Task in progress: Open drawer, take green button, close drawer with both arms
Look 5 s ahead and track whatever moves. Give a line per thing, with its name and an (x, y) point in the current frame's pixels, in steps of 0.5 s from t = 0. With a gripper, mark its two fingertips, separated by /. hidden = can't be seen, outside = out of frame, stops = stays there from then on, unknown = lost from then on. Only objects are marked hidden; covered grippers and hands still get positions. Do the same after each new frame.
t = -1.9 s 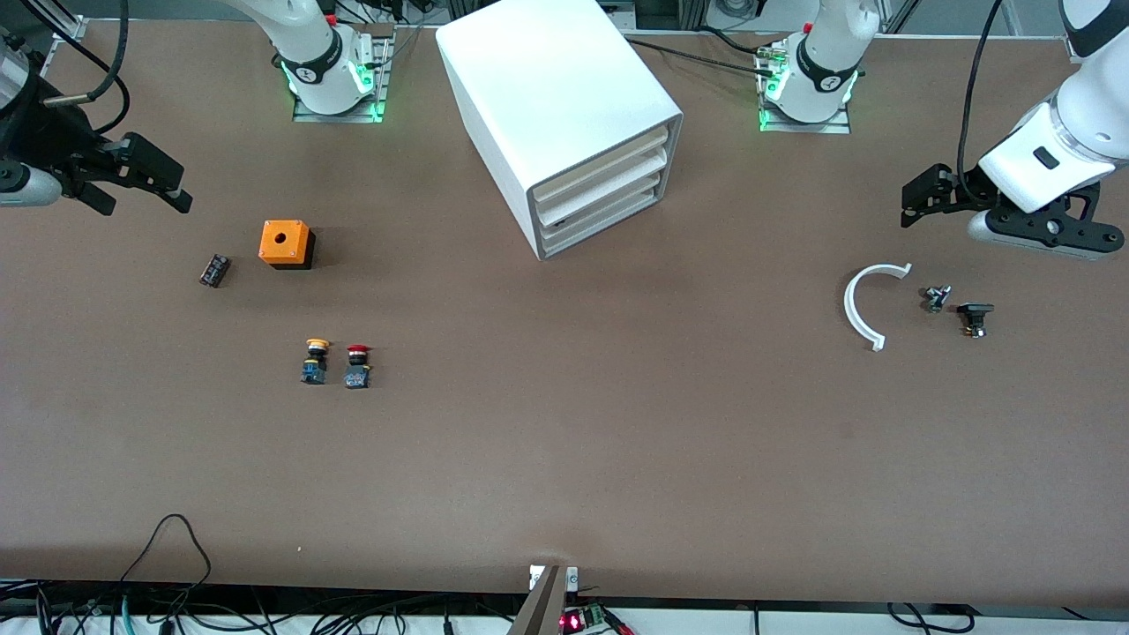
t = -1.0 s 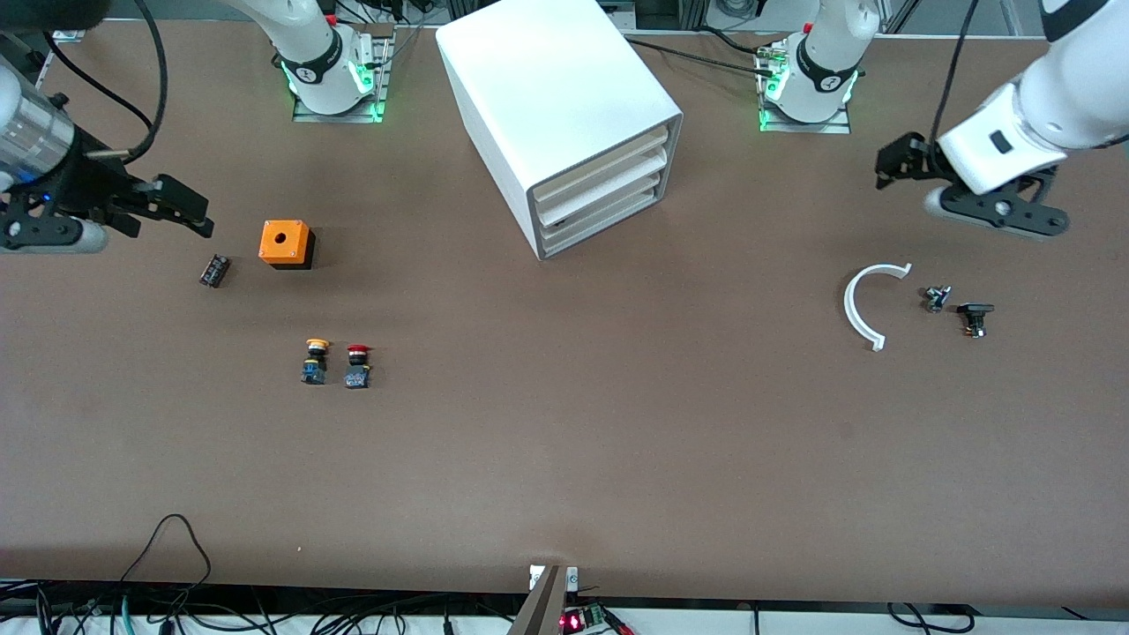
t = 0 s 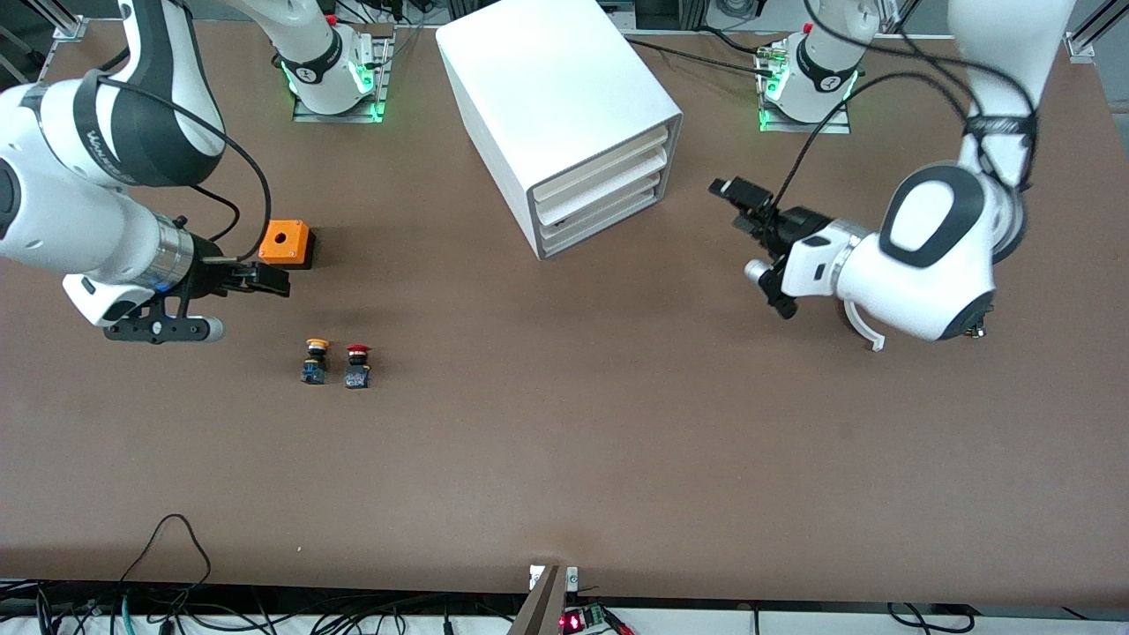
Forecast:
white bottom drawer: (570, 169) (570, 169) (570, 169) (570, 169) (583, 187) (600, 209) (610, 222) stops
robot's left gripper: (713, 184)/(735, 216) (669, 217)/(676, 246) (631, 211)/(633, 231) (610, 195)/(611, 209) (608, 193)/(609, 196) (640, 235)/(640, 238) (653, 252)/(655, 264) (705, 233)/(710, 263) (750, 216)/(769, 244) (790, 202)/(837, 229) (836, 228)/(899, 253)
robot's right gripper: (226, 290)/(283, 290) (274, 295)/(330, 302) (319, 285)/(373, 300) (370, 289)/(422, 310) (415, 296)/(463, 326) (464, 298)/(506, 335) (516, 297)/(551, 339) (559, 281)/(587, 323) (580, 273)/(607, 312) (587, 267)/(614, 302) (596, 275)/(609, 291)

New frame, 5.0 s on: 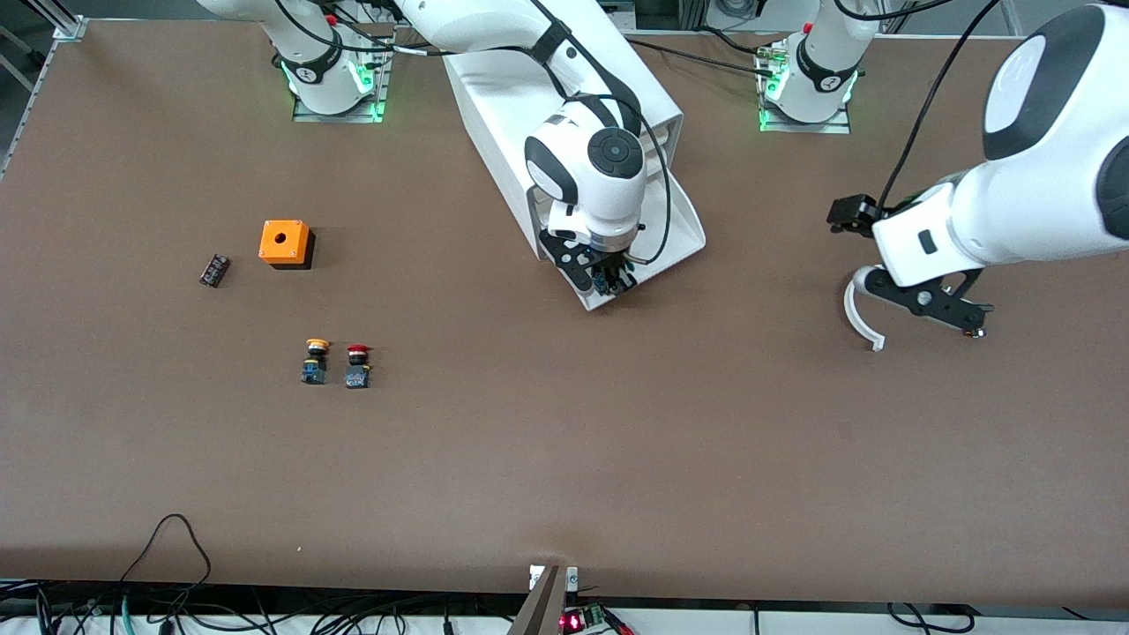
white bottom drawer: (610, 222) (610, 222) (610, 222) (610, 222) (610, 222) (610, 222) (609, 219) (604, 213) (598, 206) (589, 193) (576, 177)
green push button: (610, 270) (588, 275) (557, 285) (472, 330) (409, 354) stops
robot's left gripper: (836, 228)/(899, 253) (830, 256)/(894, 280) (814, 277)/(880, 289) (760, 341)/(819, 343) (669, 331)/(721, 320) (634, 311)/(679, 297) (618, 296)/(660, 281) (620, 294)/(660, 276) (624, 294)/(663, 275) (600, 266)/(641, 248) (596, 249)/(637, 233)
robot's right gripper: (596, 275)/(609, 291) (592, 277)/(605, 292) (543, 296)/(563, 308) (456, 332)/(480, 336) (395, 366)/(419, 365) (380, 383)/(402, 379) (390, 375)/(410, 374) (380, 371)/(418, 369) (312, 378)/(362, 378) (236, 361)/(289, 362) (179, 314)/(238, 311)

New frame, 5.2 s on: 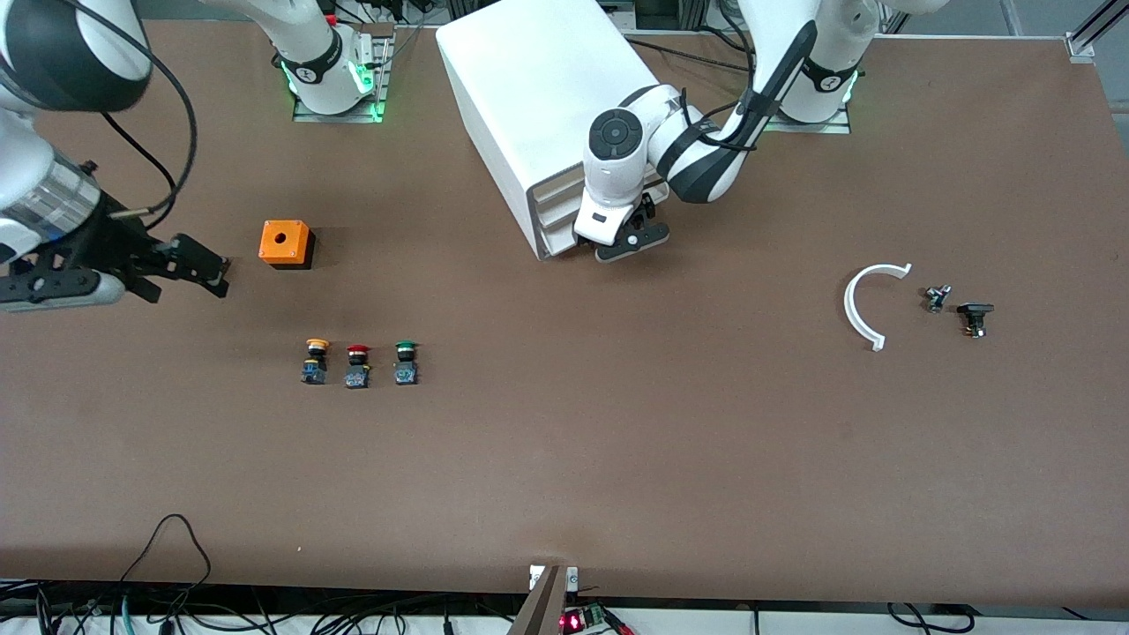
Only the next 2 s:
robot's left gripper: (590, 243)/(631, 227) (581, 233)/(622, 215) (592, 232)/(634, 216) (664, 252)/(719, 248) (782, 256)/(848, 271)
robot's right gripper: (159, 297)/(221, 292) (107, 247)/(175, 244) (94, 224)/(166, 222) (100, 216)/(172, 215) (96, 224)/(171, 222)

